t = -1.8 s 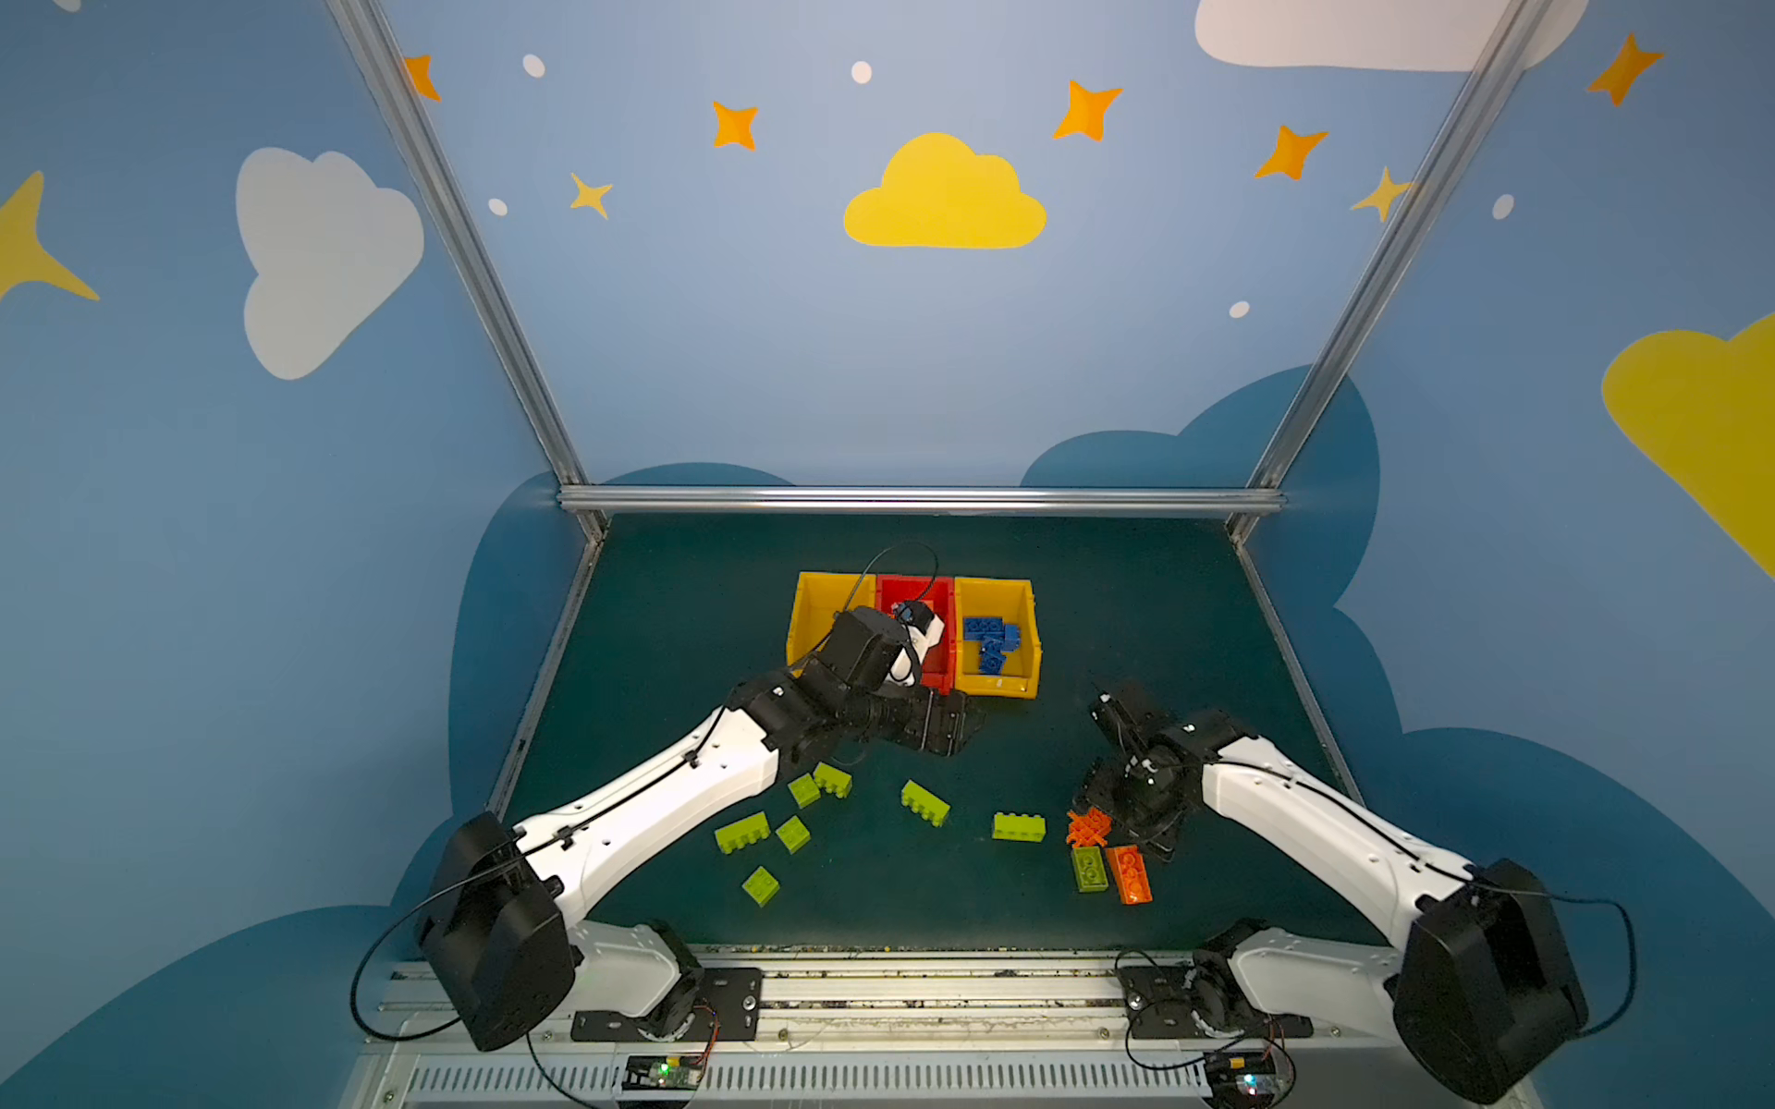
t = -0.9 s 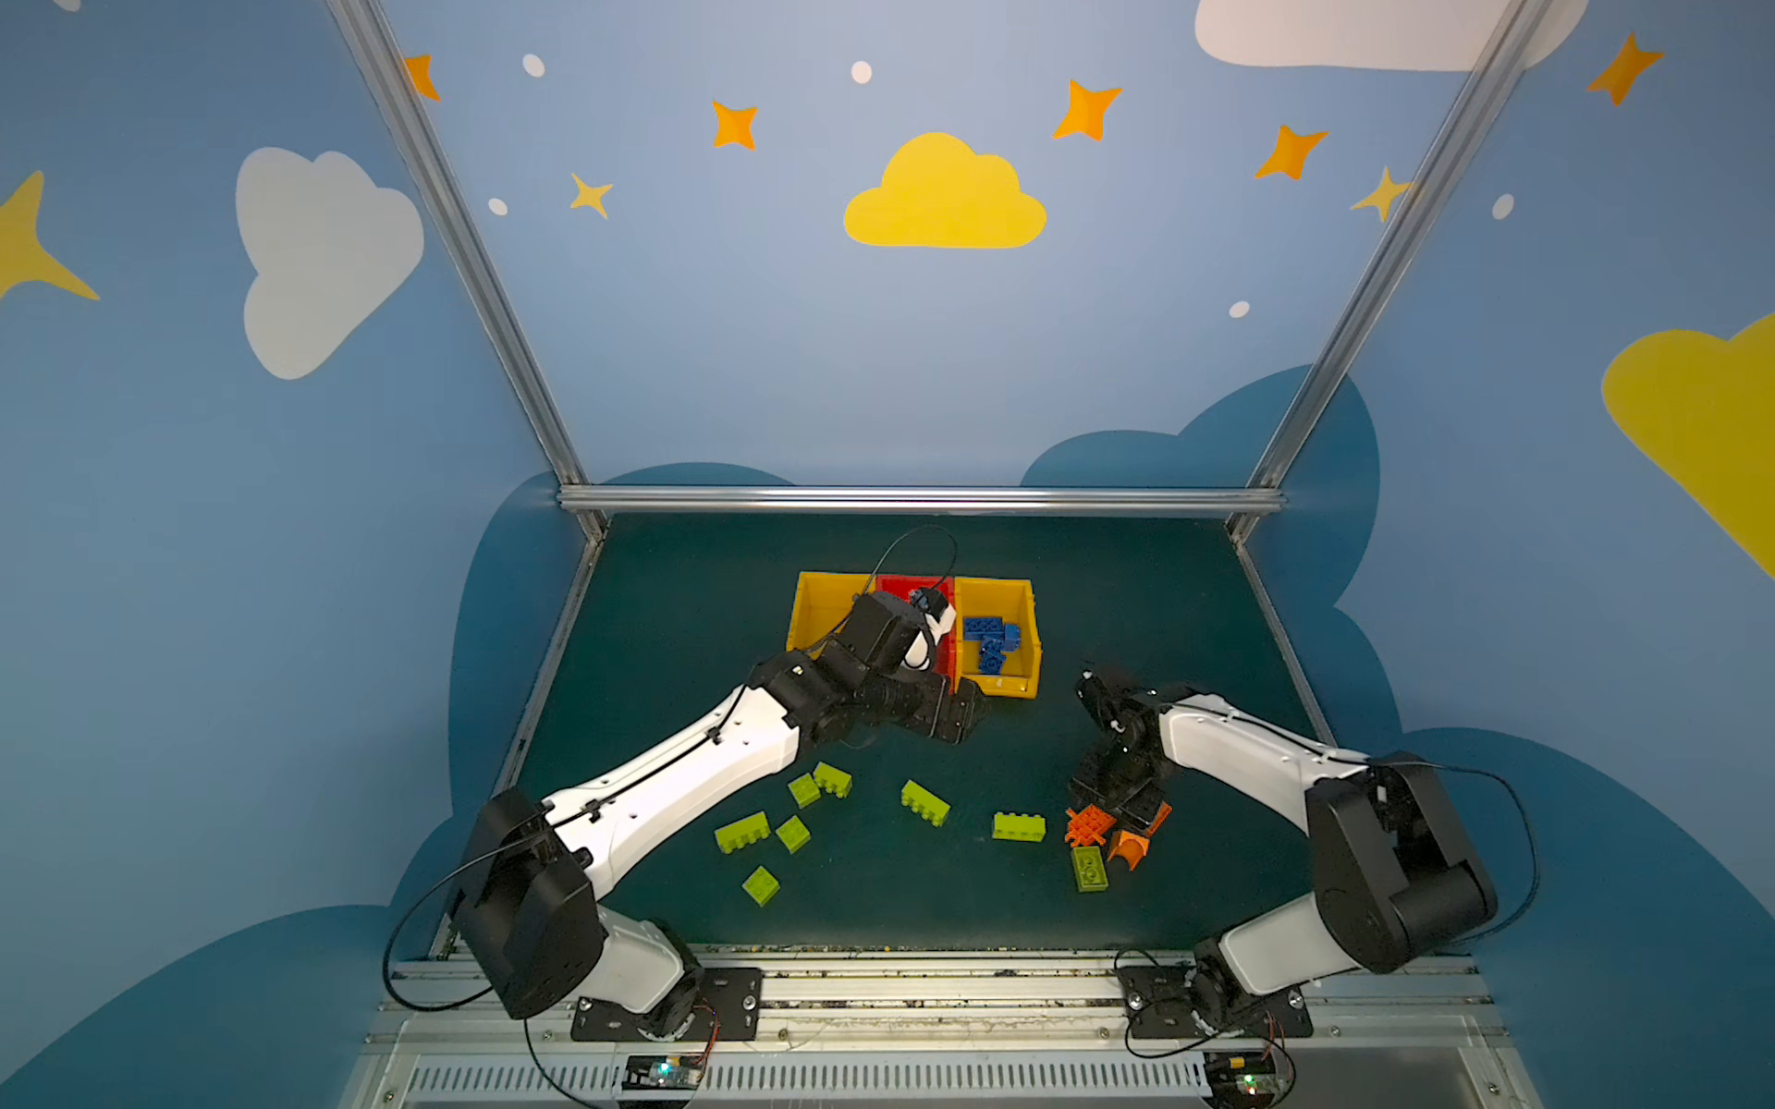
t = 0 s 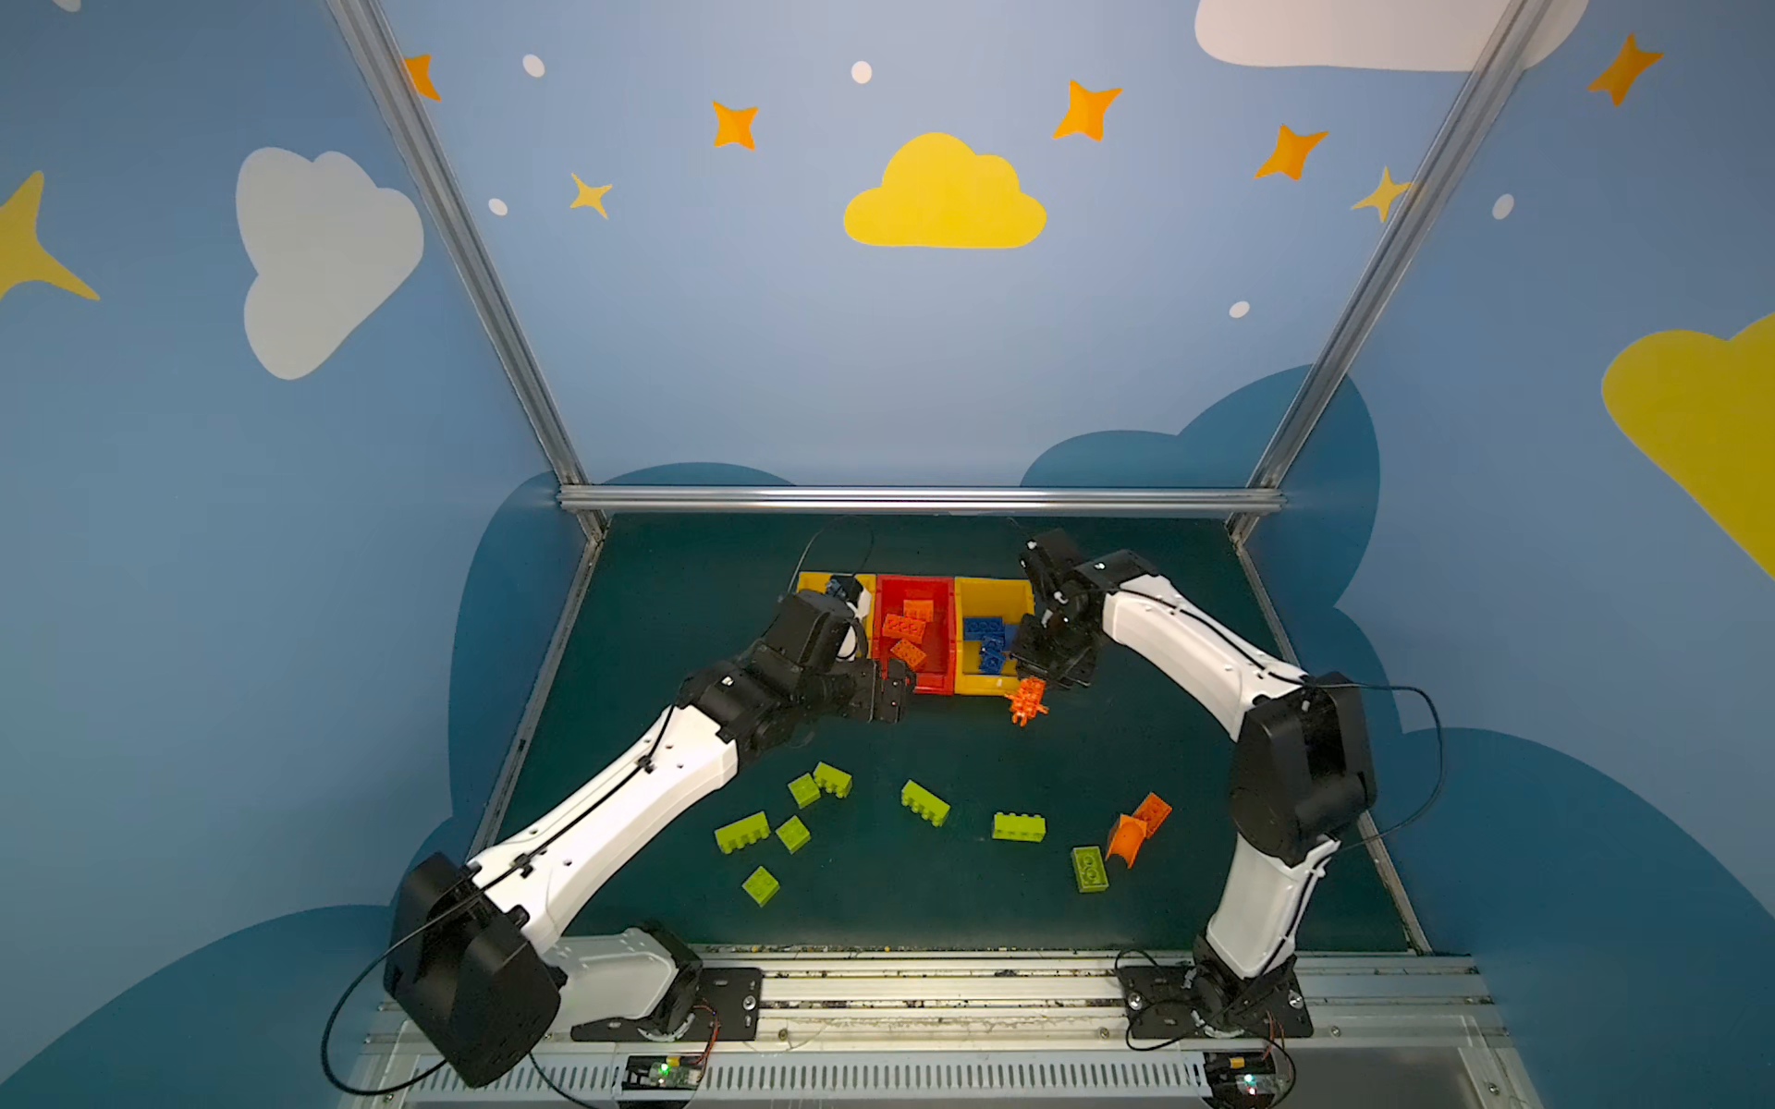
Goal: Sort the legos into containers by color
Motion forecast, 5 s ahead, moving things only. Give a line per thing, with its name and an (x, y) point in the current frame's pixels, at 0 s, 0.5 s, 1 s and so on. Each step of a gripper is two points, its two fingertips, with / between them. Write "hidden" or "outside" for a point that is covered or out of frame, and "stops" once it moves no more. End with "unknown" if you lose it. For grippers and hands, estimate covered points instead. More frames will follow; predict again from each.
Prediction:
orange studded lego brick: (1029, 699) (915, 638) stops
long orange lego brick: (1126, 840) (1126, 840) (1126, 840) (1126, 840) (1126, 840) (1126, 840) (1126, 840) (1124, 842) (1110, 810) (1037, 725) (937, 624)
robot's left gripper: (845, 664)/(911, 682) (786, 664)/(857, 674) (763, 665)/(835, 673) (782, 669)/(851, 676) (840, 679)/(902, 689) (914, 721)/(975, 743) (912, 724)/(976, 749) (899, 718)/(965, 741) (886, 715)/(954, 738) (847, 704)/(918, 718) (795, 688)/(869, 692)
robot's right gripper: (1023, 677)/(1040, 684) (912, 614)/(927, 619) (891, 613)/(919, 624) (928, 617)/(965, 629) (1018, 701)/(1063, 714) (1101, 811)/(1153, 837) (1105, 835)/(1160, 859) (1110, 832)/(1149, 846) (1111, 818)/(1130, 825) (1027, 669)/(1044, 674) (926, 615)/(941, 618)

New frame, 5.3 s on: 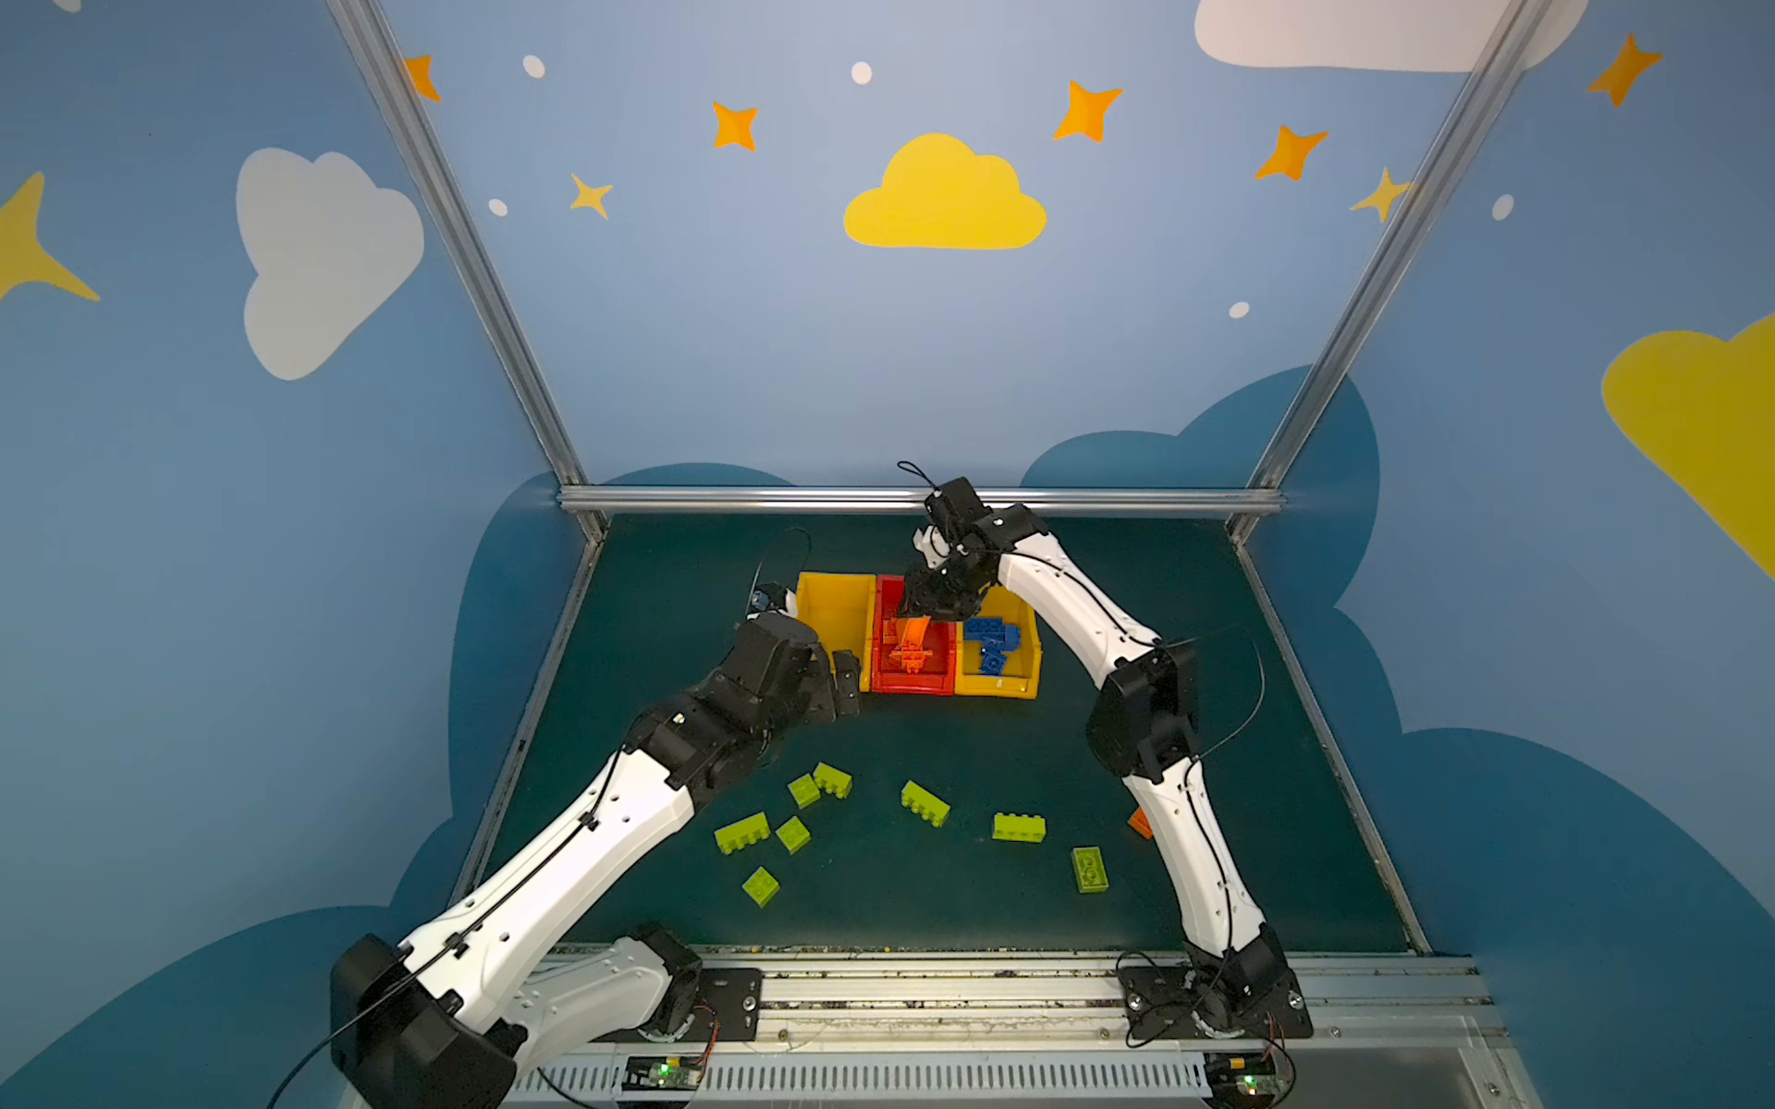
orange rectangular lego brick: (1151, 815) (1151, 815) (1151, 815) (1151, 815) (1151, 815) (1140, 790) (1118, 727) (990, 621) (921, 624) stops
robot's left gripper: (780, 670)/(854, 668) (798, 658)/(868, 657) (840, 662)/(905, 665) (902, 666)/(963, 677) (955, 683)/(1017, 709) (955, 679)/(1018, 705) (932, 664)/(998, 689) (839, 630)/(911, 640) (766, 633)/(841, 632) (755, 642)/(830, 639) (766, 701)/(836, 685)
robot's right gripper: (900, 611)/(924, 614) (926, 592)/(964, 600) (1013, 665)/(1059, 676) (1120, 752)/(1175, 782) (1130, 797)/(1179, 829) (1135, 812)/(1157, 826) (1113, 737)/(1129, 746) (975, 616)/(989, 621) (908, 612)/(927, 620) (902, 611)/(935, 625) (949, 637)/(999, 652)

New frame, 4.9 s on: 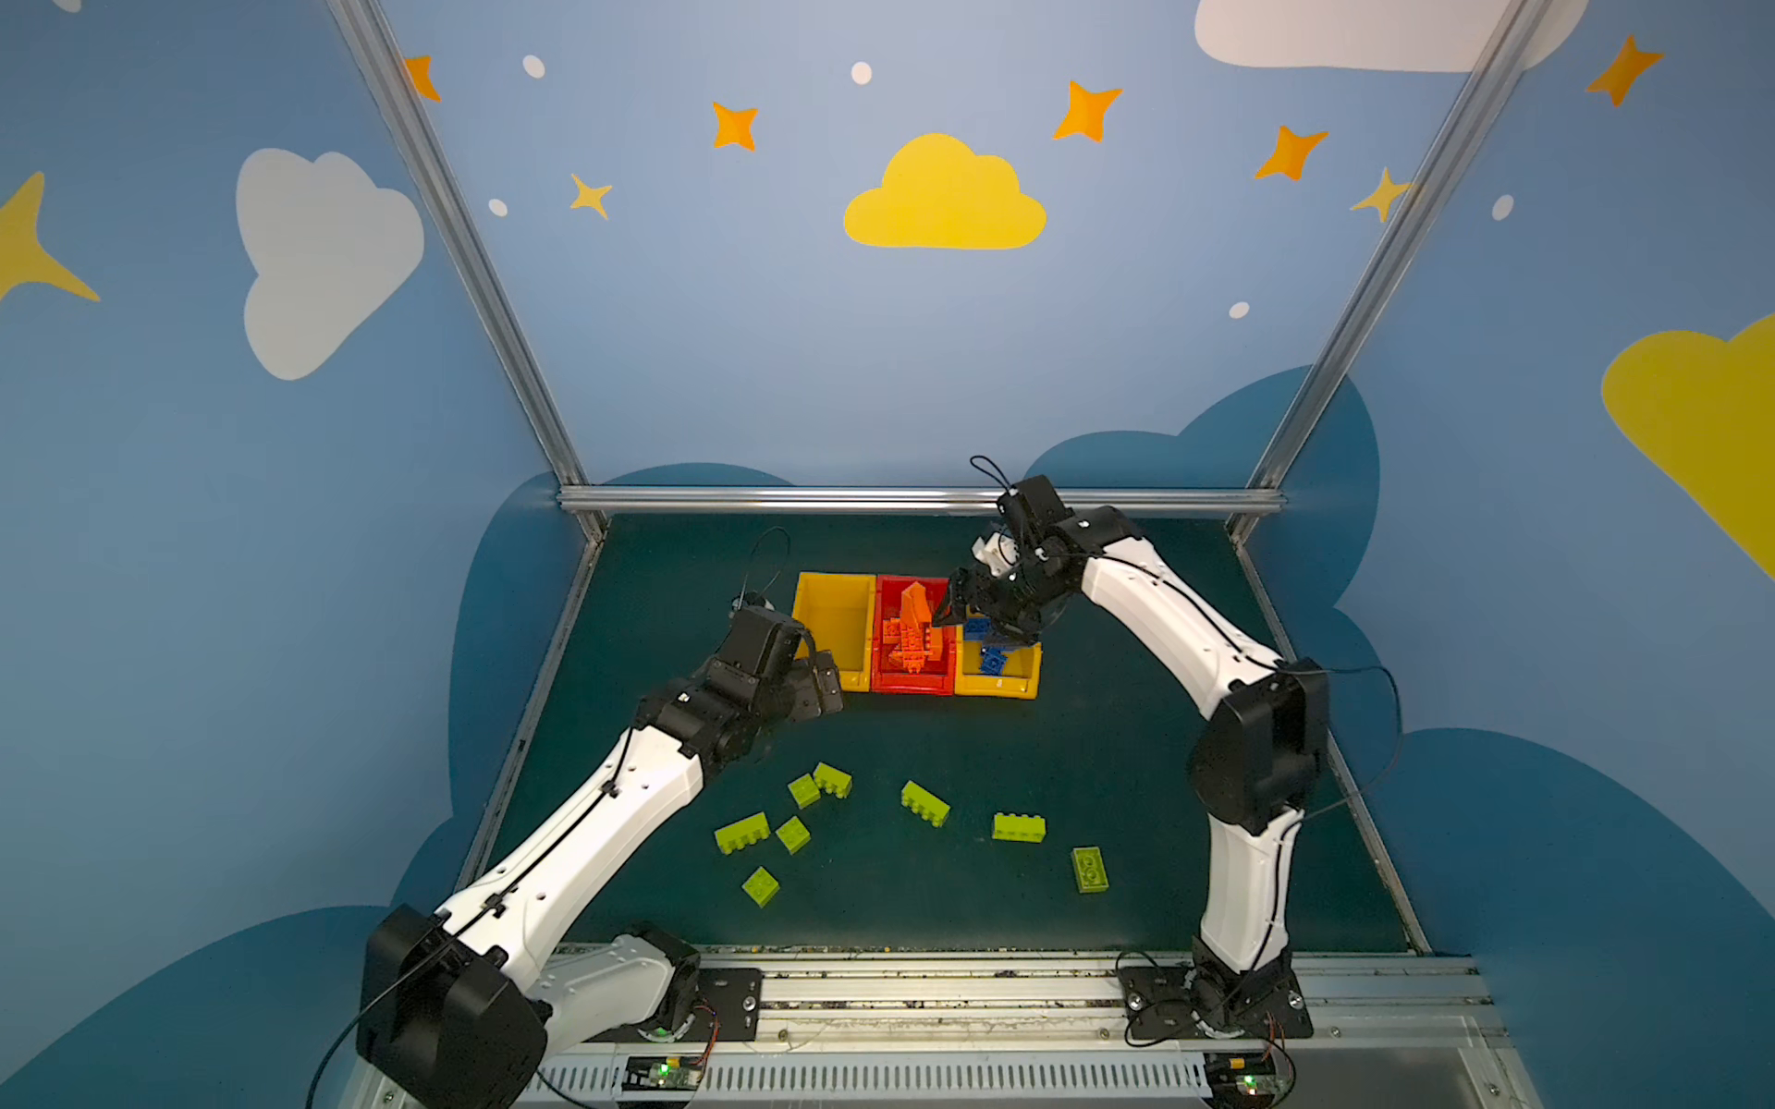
medium green lego brick: (832, 779) (832, 779) (832, 779) (839, 775) hidden hidden (832, 627) hidden (832, 629) stops
robot's left gripper: (763, 687)/(834, 676) (795, 747)/(854, 716) (817, 779)/(853, 745) (833, 788)/(856, 763) (846, 725)/(856, 717) (832, 622)/(845, 615) (813, 631)/(857, 608) (802, 714)/(850, 687) (869, 780)/(921, 758) (907, 811)/(951, 794) (903, 783)/(914, 779)
robot's right gripper: (934, 622)/(980, 638) (1004, 708)/(1063, 720) (1028, 730)/(1088, 745) (1051, 716)/(1111, 736) (1057, 699)/(1116, 721) (1067, 672)/(1124, 695) (1076, 663)/(1133, 690) (1088, 710)/(1152, 740) (1111, 764)/(1176, 786) (1122, 794)/(1187, 816) (1128, 778)/(1195, 798)

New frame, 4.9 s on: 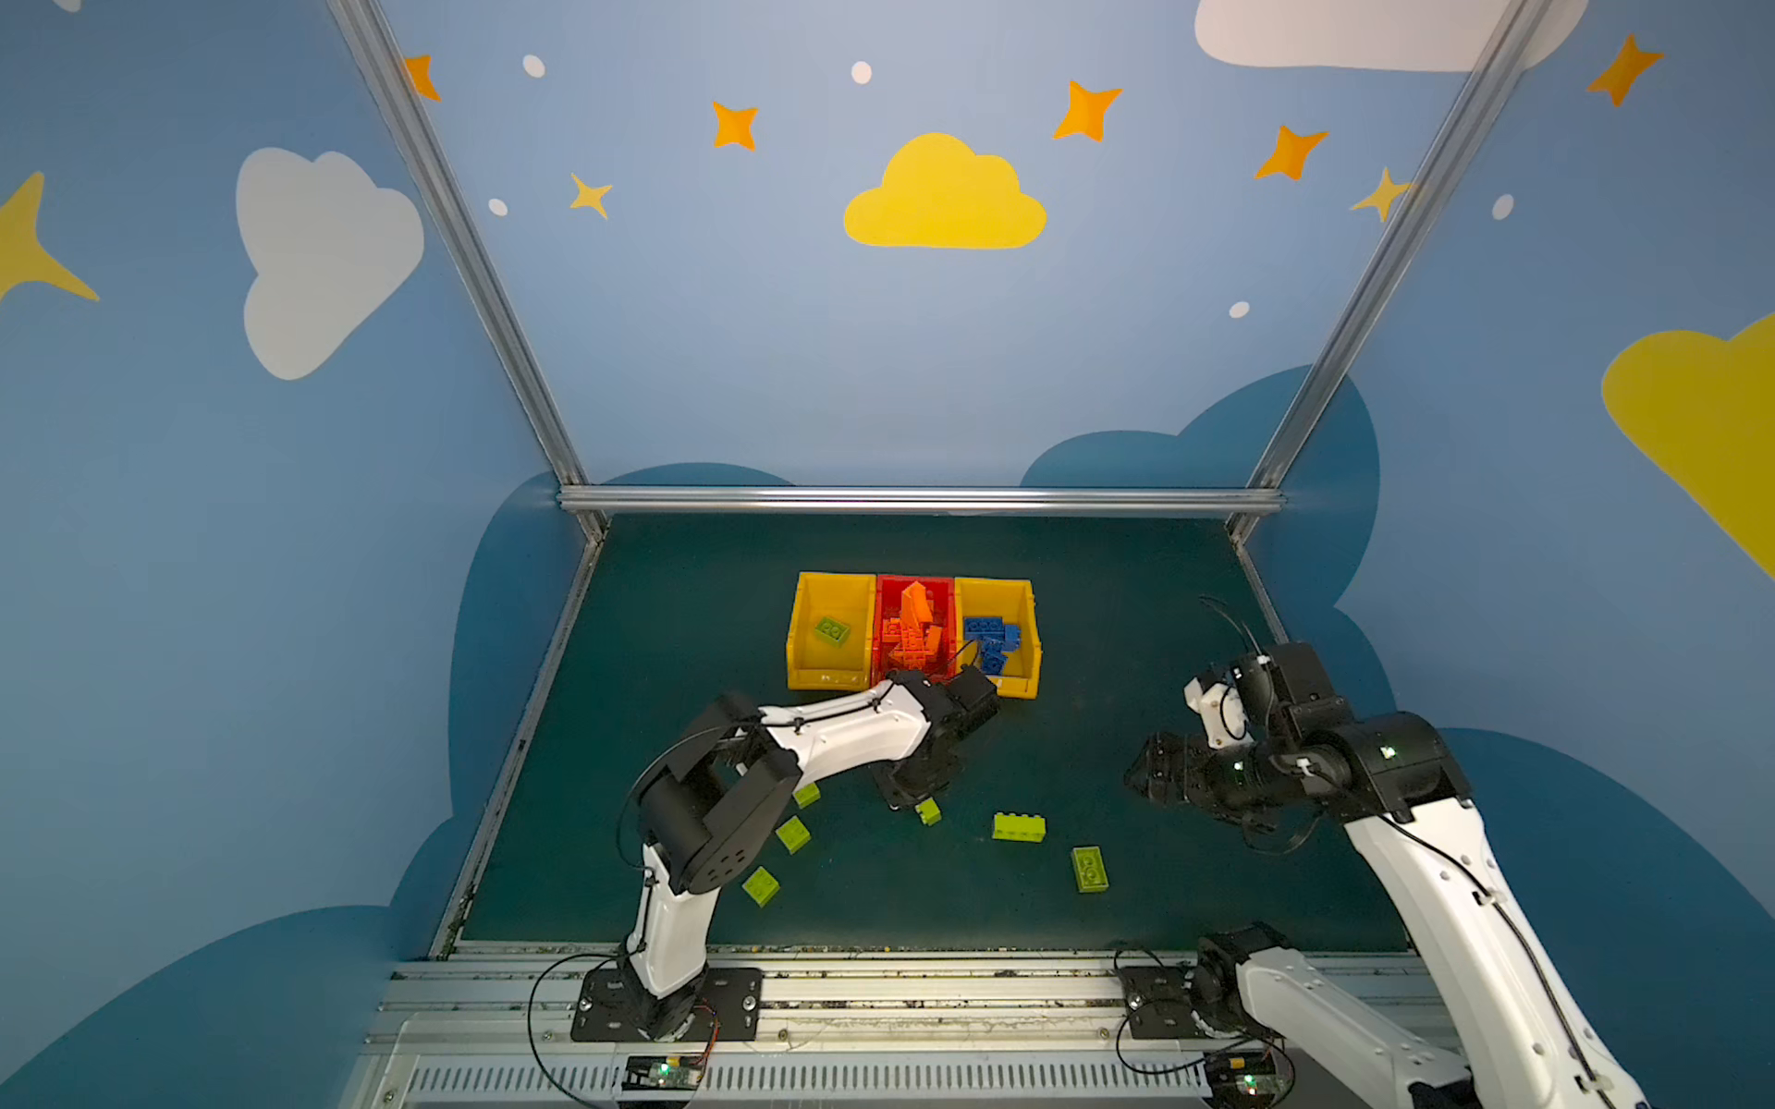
long green lego brick: (921, 801) (865, 704) (831, 649) (824, 652) (824, 649) (824, 649) (824, 649) (824, 649) (824, 649) (824, 649) hidden
long green lego brick: hidden hidden (741, 832) (741, 832) (741, 832) (741, 832) hidden hidden (746, 846) (761, 805) (810, 685)
robot's left gripper: (909, 794)/(919, 789) (856, 658)/(867, 653) (818, 629)/(829, 626) (797, 636)/(840, 625) (713, 795)/(759, 766) (693, 880)/(742, 828) (723, 875)/(766, 821) (729, 867)/(766, 811) (721, 871)/(752, 823) (746, 825)/(754, 814) (796, 673)/(805, 665)
robot's right gripper: (1128, 779)/(1195, 799) (1123, 759)/(1189, 782) (1125, 736)/(1191, 761) (1125, 733)/(1191, 758) (1104, 738)/(1163, 762) (1094, 749)/(1151, 772) (1102, 763)/(1159, 786) stops

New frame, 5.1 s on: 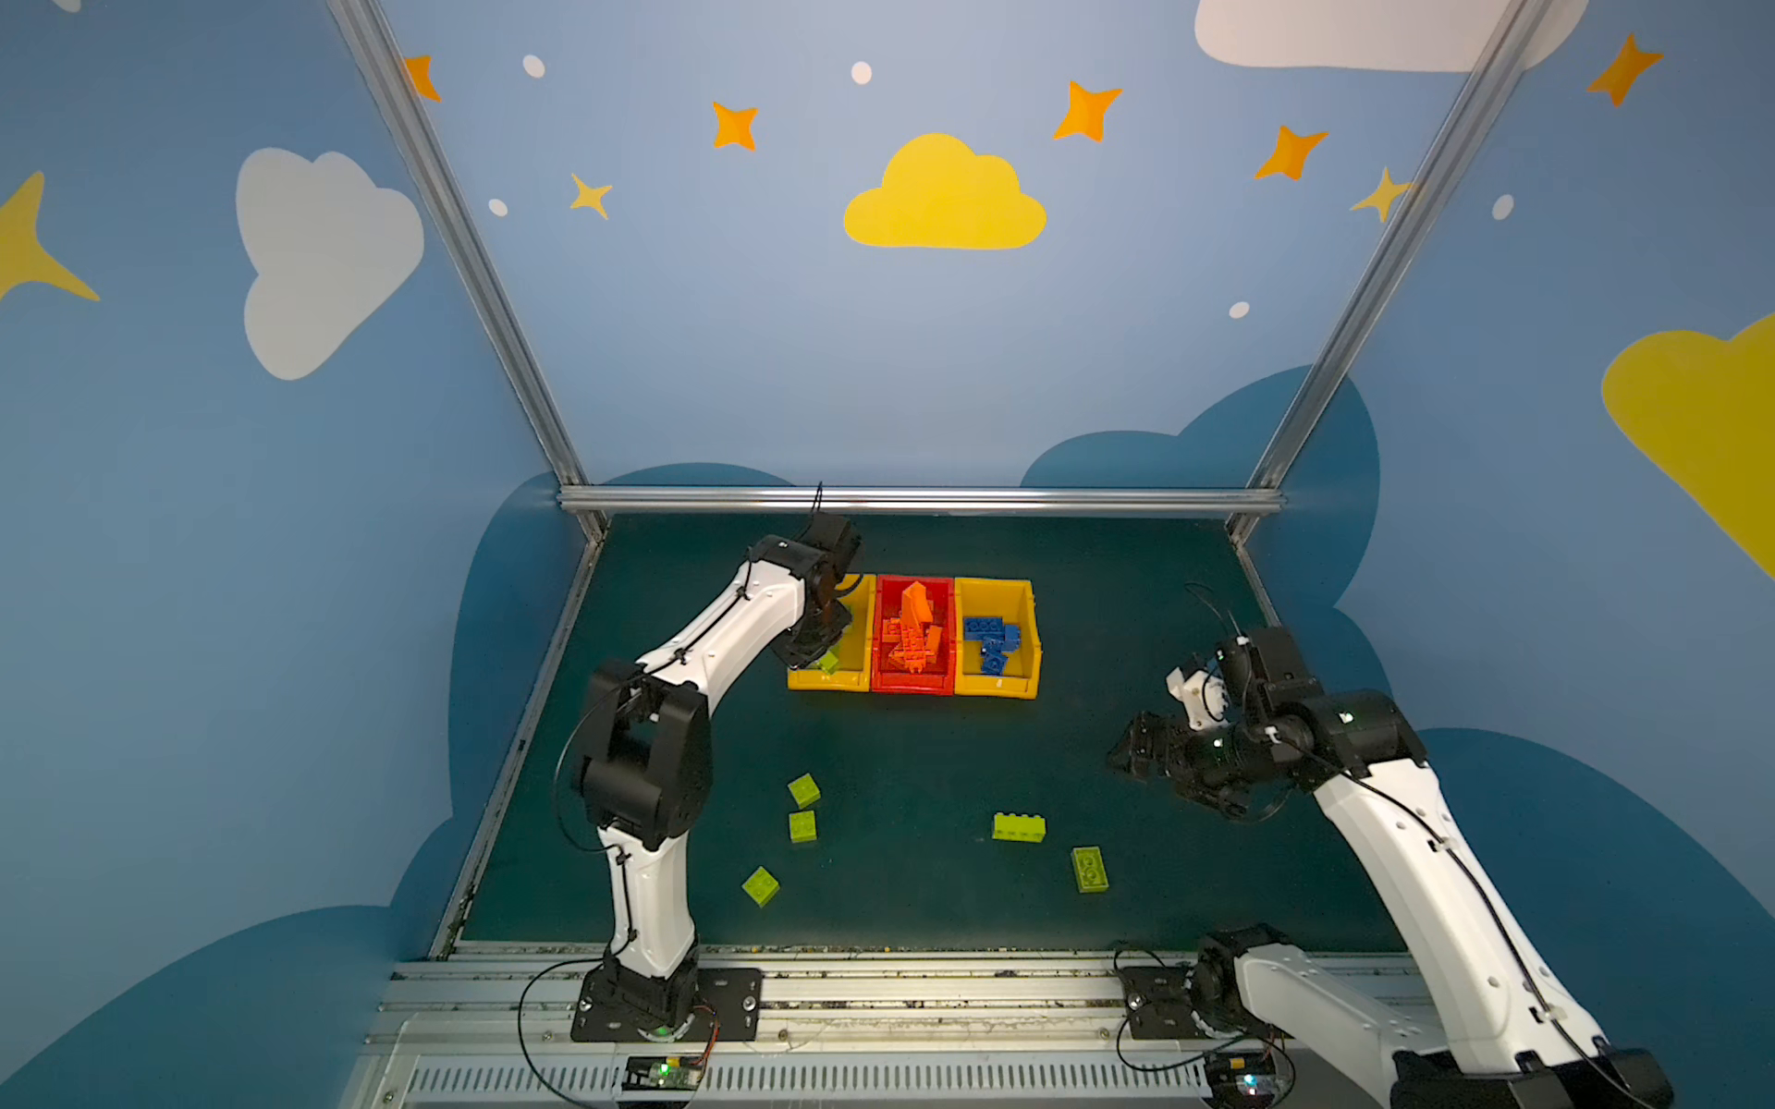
small square green lego brick: (804, 790) (804, 790) (804, 790) hidden hidden (815, 760) hidden (826, 632) stops
robot's left gripper: (804, 651)/(813, 644) (804, 616)/(841, 595) (780, 694)/(822, 669) (774, 814)/(816, 785) (789, 801)/(822, 779) (793, 790)/(808, 781) (805, 660)/(819, 652) (806, 598)/(820, 592) (802, 612)/(828, 599) (769, 732)/(797, 720) (778, 820)/(809, 814)
robot's right gripper: (1110, 761)/(1170, 785) (1120, 742)/(1183, 768) (1115, 741)/(1176, 766) (1108, 764)/(1165, 788) (1117, 776)/(1176, 800) (1116, 776)/(1176, 803) (1109, 747)/(1168, 775) (1117, 738)/(1178, 769) (1113, 714)/(1173, 745) (1106, 734)/(1164, 764) (1105, 775)/(1158, 800)

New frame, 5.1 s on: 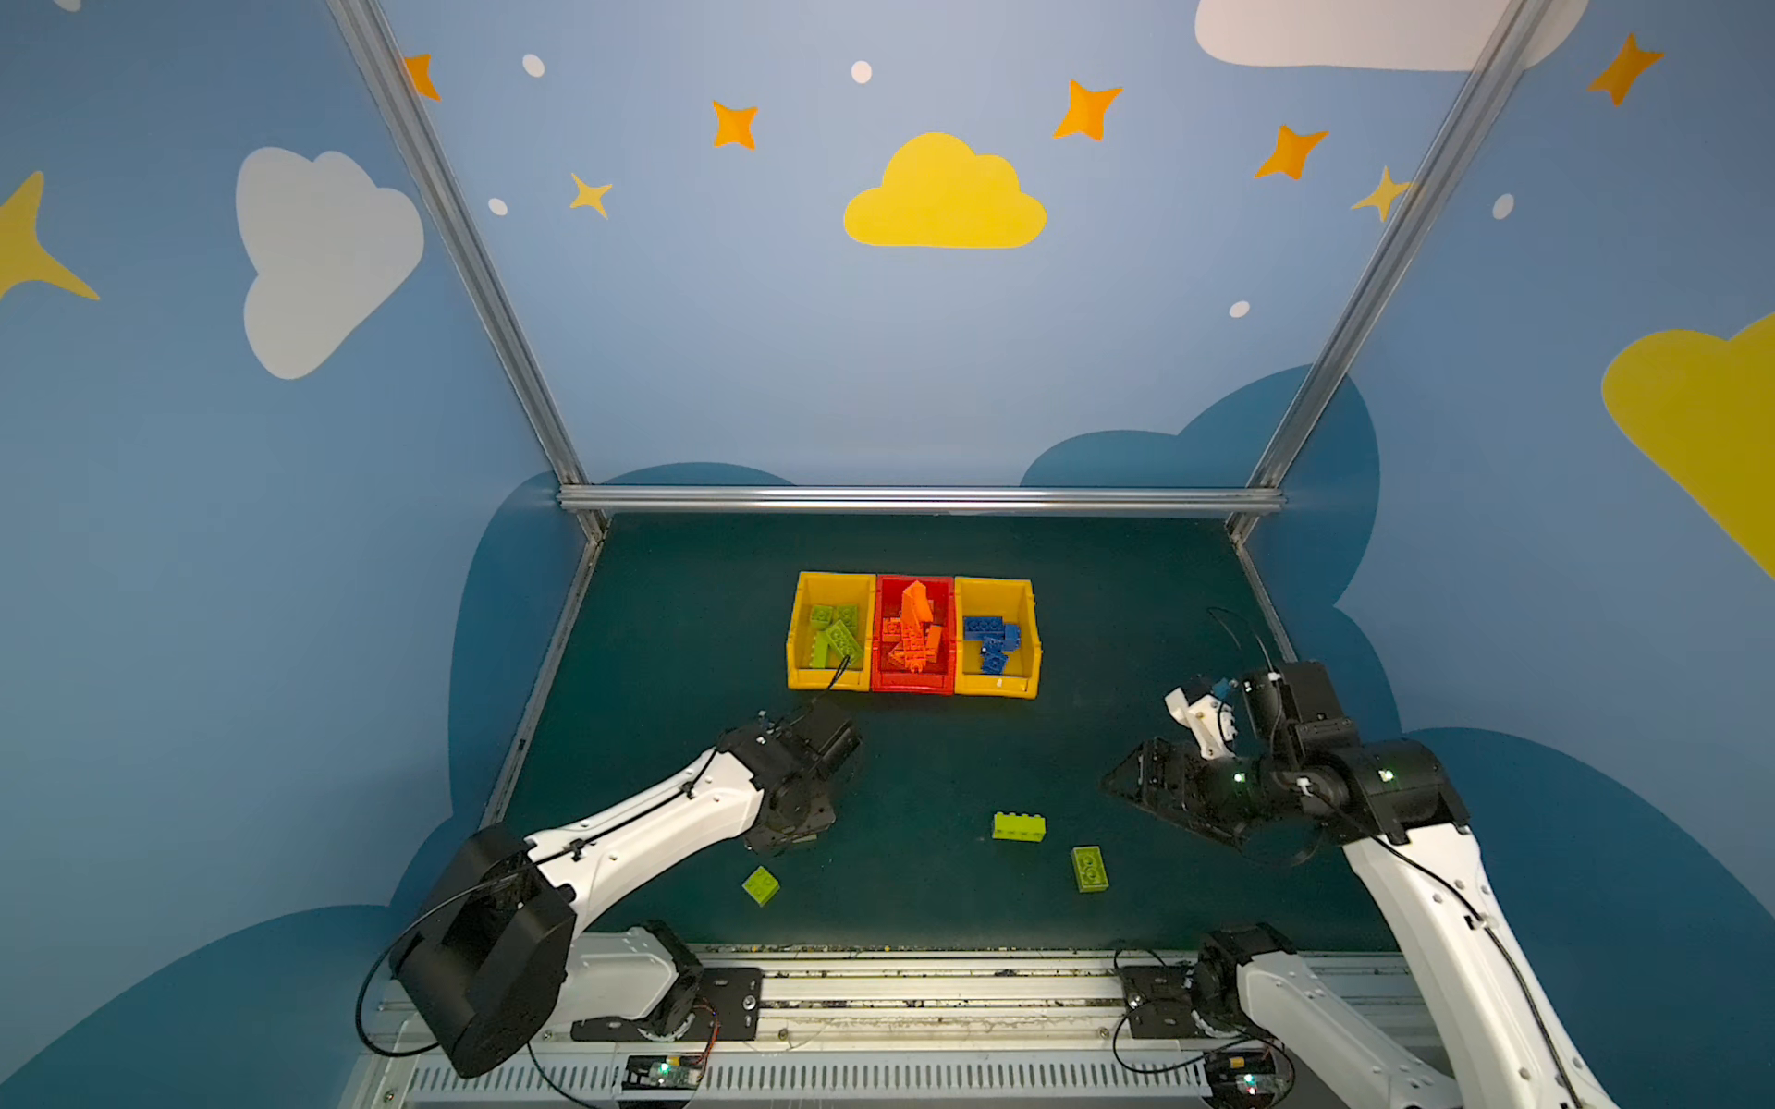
robot's left gripper: (779, 824)/(809, 817) (788, 829)/(818, 823) (806, 807)/(824, 805) (824, 621)/(840, 617) (808, 587)/(856, 573) (779, 637)/(843, 623) (706, 789)/(777, 752) (725, 751)/(798, 727) (732, 751)/(803, 733) (732, 759)/(803, 743) (728, 747)/(798, 727)
robot's right gripper: (1103, 783)/(1156, 808) (1110, 807)/(1163, 832) (1109, 804)/(1164, 832) (1097, 760)/(1154, 788) (1087, 719)/(1145, 748) (1056, 773)/(1118, 784) (1025, 830)/(1091, 835) (974, 812)/(1040, 819) (974, 825)/(1041, 832) (988, 833)/(1028, 837) (964, 802)/(1006, 805)

